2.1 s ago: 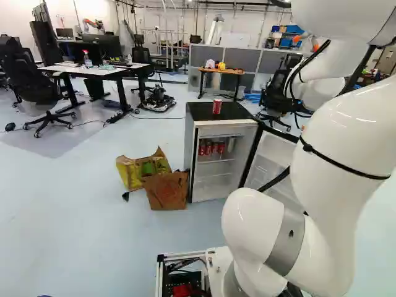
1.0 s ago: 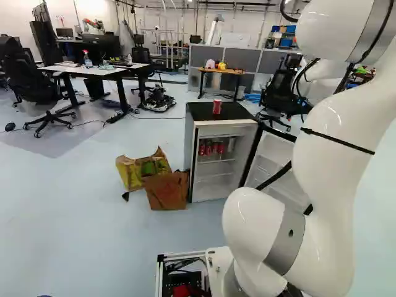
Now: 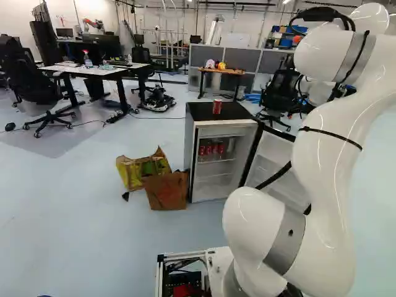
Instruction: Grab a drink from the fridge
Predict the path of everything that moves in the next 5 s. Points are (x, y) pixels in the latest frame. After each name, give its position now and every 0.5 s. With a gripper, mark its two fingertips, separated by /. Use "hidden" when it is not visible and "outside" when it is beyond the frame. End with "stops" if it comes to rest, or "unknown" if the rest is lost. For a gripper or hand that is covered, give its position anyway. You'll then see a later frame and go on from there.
black mini fridge door: (277, 173) (277, 173) (277, 173) (277, 173) (277, 173) (276, 174) (275, 174) (273, 177) (270, 179) (265, 181) (258, 183)
robot's right gripper: (290, 119)/(314, 128) (290, 123)/(314, 132) (287, 129)/(310, 139) (285, 132)/(308, 143) (285, 136)/(308, 147) (285, 138)/(309, 150) (286, 140)/(311, 152) (285, 142)/(310, 154) (283, 144)/(309, 157) (280, 146)/(306, 159) (276, 147)/(302, 160)

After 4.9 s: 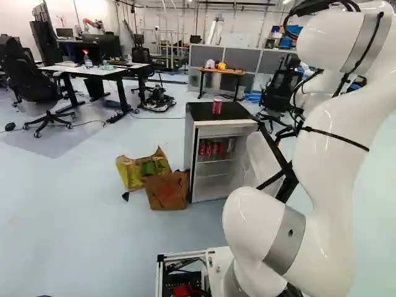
black mini fridge door: (260, 183) (251, 183) (244, 182) (238, 180) (233, 178) (231, 177) (229, 175) (227, 174) (226, 172) (225, 170) (224, 167)
robot's right gripper: (277, 147)/(303, 160) (271, 148)/(298, 161) (265, 149)/(292, 161) (259, 150)/(285, 162) (253, 151)/(279, 161) (246, 152)/(273, 161) (240, 153)/(267, 160) (233, 153)/(260, 158) (227, 150)/(253, 153) (222, 147)/(247, 148) (218, 143)/(241, 143)

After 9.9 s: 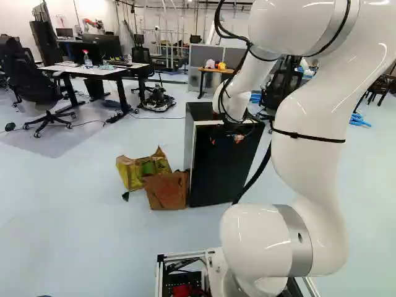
robot's right gripper: (213, 142)/(235, 142) (214, 144)/(236, 143) (213, 143)/(236, 142) (212, 139)/(235, 139) (211, 132)/(234, 131) (211, 124)/(233, 123) (210, 115)/(232, 115) (211, 107)/(232, 107) (210, 105)/(231, 105) (208, 104)/(229, 104) (207, 104)/(227, 104)

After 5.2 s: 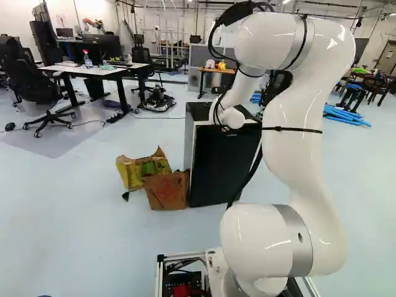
robot's right gripper: (207, 103)/(227, 103) (207, 104)/(226, 104) (207, 105)/(226, 105) (207, 104)/(226, 106) (212, 104)/(220, 105) (213, 101)/(220, 102) (214, 96)/(221, 97) (213, 96)/(221, 97) (213, 97)/(220, 98) (212, 100)/(220, 101) (210, 107)/(219, 108)

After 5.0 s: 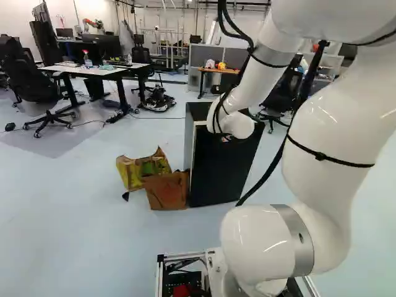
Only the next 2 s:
red soda can: hidden (216, 118) (217, 128) (217, 134) (218, 135)
robot's right gripper: (210, 107)/(219, 108) (210, 118)/(219, 118) (210, 127)/(220, 127) (210, 132)/(220, 132) (210, 133)/(220, 133)

